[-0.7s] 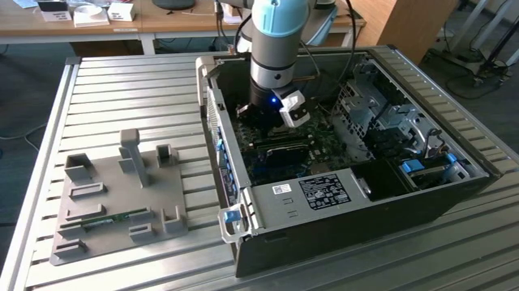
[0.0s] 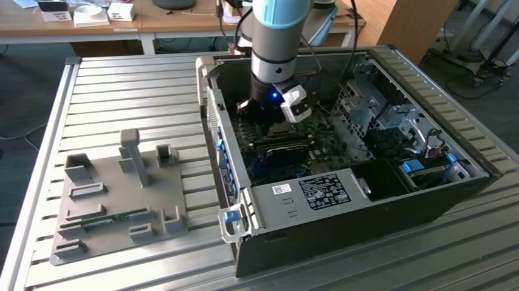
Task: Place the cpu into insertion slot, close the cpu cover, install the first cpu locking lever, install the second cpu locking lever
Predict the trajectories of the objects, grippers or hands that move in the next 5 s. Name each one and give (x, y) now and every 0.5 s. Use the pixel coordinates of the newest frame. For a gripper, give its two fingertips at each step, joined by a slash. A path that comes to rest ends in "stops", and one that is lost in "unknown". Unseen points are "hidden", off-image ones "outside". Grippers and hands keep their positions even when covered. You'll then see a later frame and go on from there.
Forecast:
gripper: (267, 131)/(266, 131) (267, 129)/(267, 129) (267, 127)/(267, 127) (267, 127)/(267, 127) (268, 127)/(267, 127) (269, 127)/(269, 127) (272, 126)/(272, 126) (276, 125)/(276, 125) stops

